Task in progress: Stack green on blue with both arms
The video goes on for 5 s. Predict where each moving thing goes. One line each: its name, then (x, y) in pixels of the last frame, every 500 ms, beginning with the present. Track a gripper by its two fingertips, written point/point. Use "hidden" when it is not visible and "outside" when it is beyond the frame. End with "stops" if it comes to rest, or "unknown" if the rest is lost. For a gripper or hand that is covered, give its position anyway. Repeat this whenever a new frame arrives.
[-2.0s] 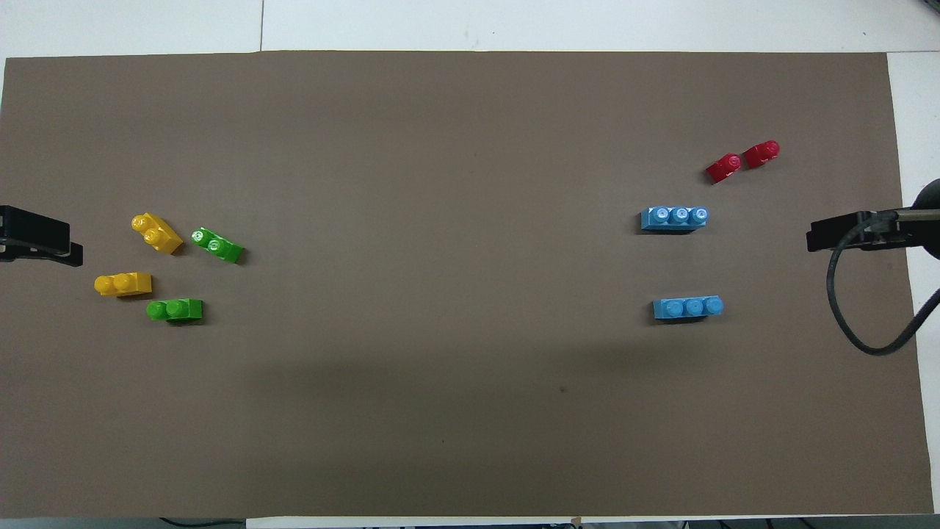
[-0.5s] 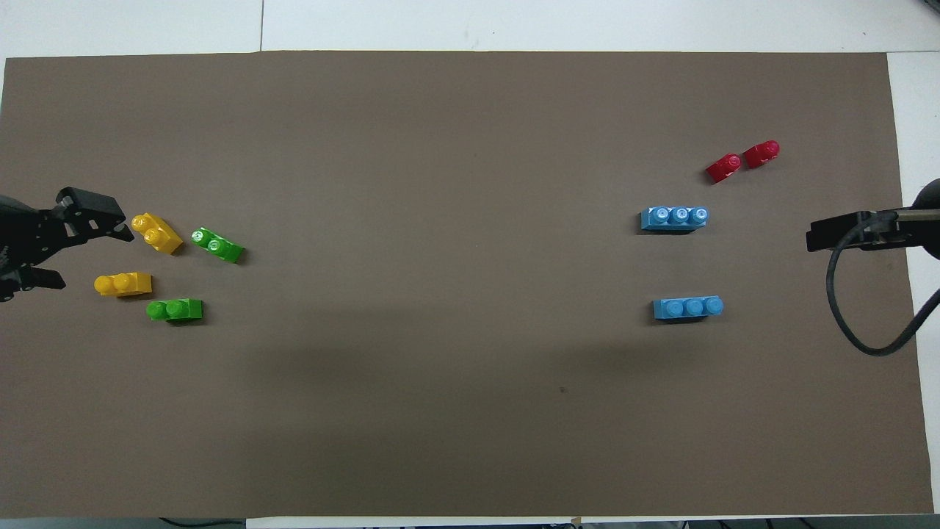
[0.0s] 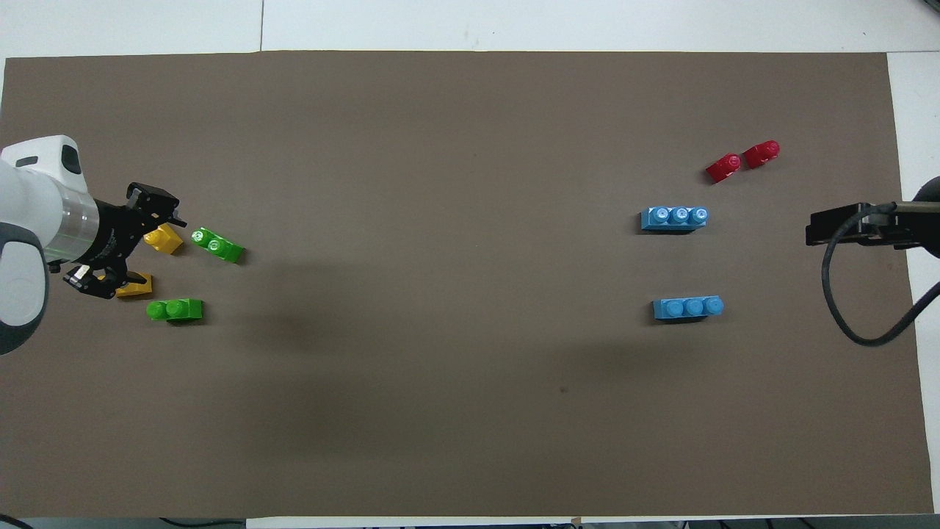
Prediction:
green toy brick: (217, 245) (217, 245) (217, 245) (217, 245) (217, 245) (217, 245) (217, 245) (216, 245) (209, 235) (199, 221) (183, 218)
robot's left gripper: (176, 222)/(139, 274) (201, 215)/(174, 264) (210, 212)/(184, 260) (218, 216)/(193, 261) (216, 213)/(194, 260) (218, 215)/(200, 262) (215, 220)/(201, 257) (211, 230)/(204, 247) (206, 221)/(199, 239) (191, 202)/(181, 221) (178, 200)/(169, 223)
robot's right gripper: (897, 238)/(813, 235) (847, 223)/(774, 204) (789, 227)/(732, 194) (748, 227)/(704, 182) (711, 225)/(687, 169) (710, 222)/(690, 167) (707, 227)/(692, 173) (710, 231)/(698, 178) (705, 232)/(693, 180) (701, 233)/(690, 183) (697, 236)/(685, 187)

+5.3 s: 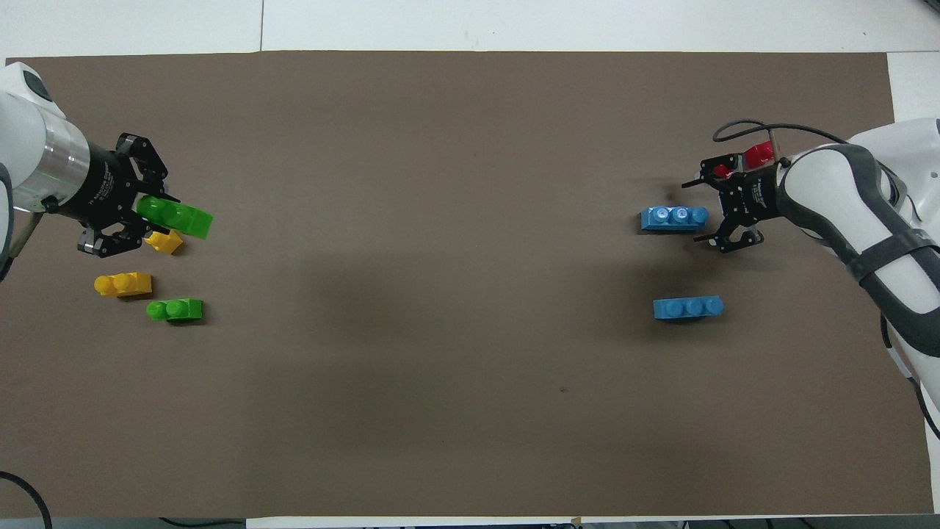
green toy brick: (175, 217) (175, 217) (175, 217) (176, 216) (181, 214) (217, 212) (255, 209) (268, 210) (291, 216) (352, 233) (400, 244)
blue toy brick: (674, 219) (672, 220) (664, 219) (641, 213) (583, 207) (537, 214) (494, 222) (459, 241) (455, 249) (454, 255) (454, 257)
robot's left gripper: (169, 202)/(161, 226) (169, 203)/(161, 227) (169, 203)/(162, 227) (170, 203)/(162, 227) (179, 201)/(174, 226) (227, 200)/(226, 225) (249, 200)/(250, 225) (250, 200)/(251, 225) (278, 206)/(278, 231) (344, 229)/(346, 253) (384, 237)/(386, 258)
robot's right gripper: (696, 236)/(685, 187) (687, 222)/(682, 204) (683, 223)/(677, 205) (654, 215)/(650, 197) (579, 220)/(575, 199) (536, 222)/(534, 201) (495, 238)/(495, 218) (473, 251)/(473, 232) (471, 258)/(471, 239) (471, 262)/(471, 244) (468, 265)/(468, 246)

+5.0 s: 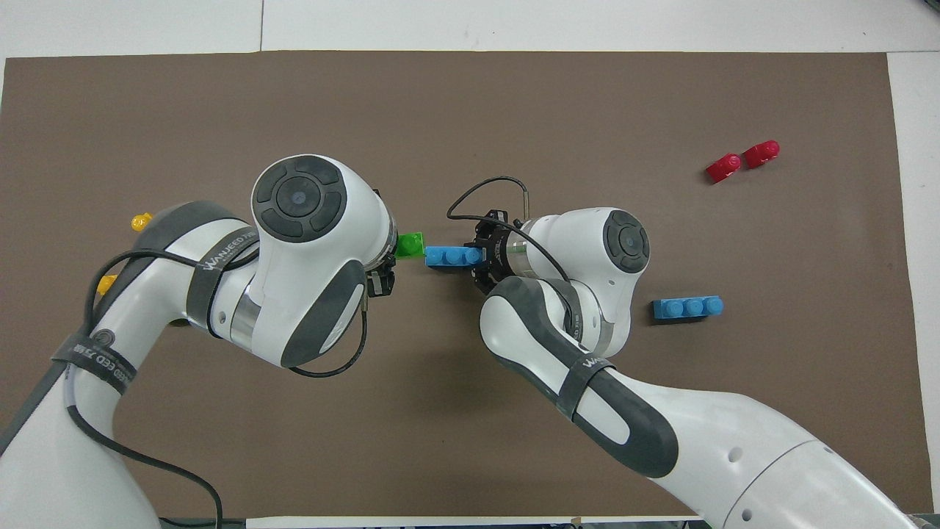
green toy brick: (399, 244) (421, 248) (434, 251) (438, 252) stops
robot's left gripper: (383, 237)/(385, 259) (405, 240)/(409, 260) (417, 242)/(421, 261) (424, 245)/(428, 265) (424, 244)/(428, 263) (426, 244)/(429, 263) (426, 244)/(428, 263) (409, 225)/(415, 277) (327, 190)/(325, 249) (248, 173)/(239, 235) (152, 183)/(110, 239)
robot's right gripper: (468, 265)/(468, 246) (468, 265)/(468, 246) (468, 265)/(468, 246) (468, 265)/(468, 246) (468, 265)/(468, 246) (468, 265)/(468, 246) (468, 265)/(468, 246) (468, 265)/(468, 246) (468, 265)/(468, 246) (468, 265)/(468, 246) (479, 269)/(481, 223)

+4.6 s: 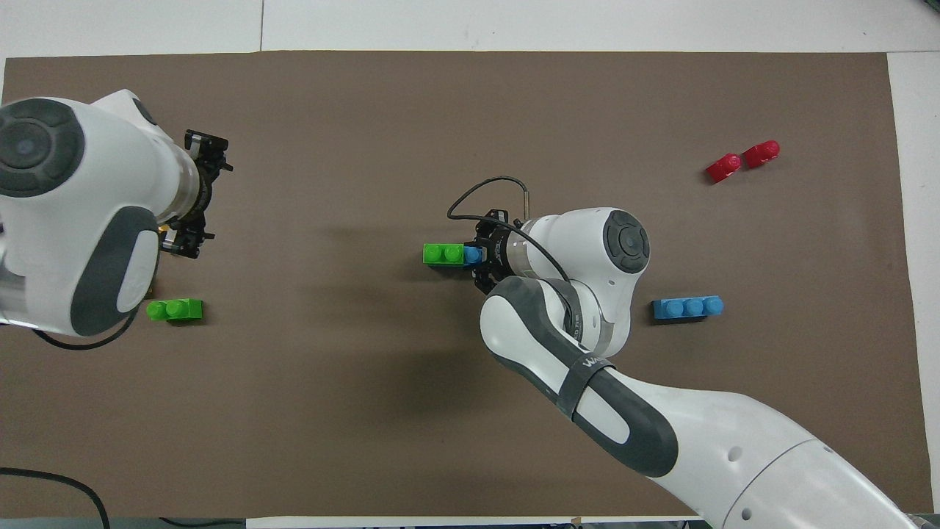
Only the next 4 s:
robot's left gripper: (220, 167)/(204, 230) (143, 197)/(89, 246) (118, 232)/(41, 256) (83, 252)/outside (76, 252)/outside (94, 249)/(16, 266) (86, 245)/(6, 262) stops
robot's right gripper: (469, 266)/(469, 245) (489, 263)/(492, 211) (571, 232)/(567, 174) (671, 212)/(640, 157) (787, 205)/(725, 172) (895, 228)/(810, 220) (924, 241)/(837, 235) stops

